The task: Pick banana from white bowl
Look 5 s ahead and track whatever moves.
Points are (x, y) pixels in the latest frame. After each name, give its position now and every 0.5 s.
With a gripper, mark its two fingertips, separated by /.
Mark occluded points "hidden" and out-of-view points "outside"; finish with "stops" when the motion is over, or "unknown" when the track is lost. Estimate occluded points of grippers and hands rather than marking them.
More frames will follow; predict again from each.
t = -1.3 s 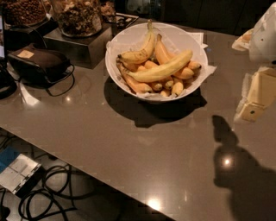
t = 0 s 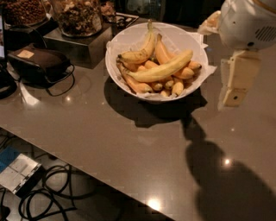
robot gripper: (225, 107)/(200, 30) (218, 101)/(188, 28) (206, 98)/(179, 26) (195, 93)/(173, 24) (189, 84)/(169, 21) (183, 78)/(166, 24) (176, 70)/(163, 32) (169, 62)/(161, 43) (166, 66)/(159, 48) (165, 70)/(157, 51) (164, 75)/(155, 53)

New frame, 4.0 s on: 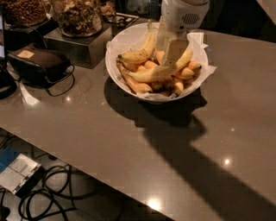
robot gripper: (166, 66)/(159, 48) (165, 70)/(157, 51) (164, 75)/(155, 53) (164, 79)/(153, 55) (165, 82)/(154, 58) (166, 84)/(155, 60) (167, 86)/(157, 62) (167, 86)/(157, 63) (166, 85)/(158, 64) (164, 84)/(158, 66) (164, 85)/(157, 67)

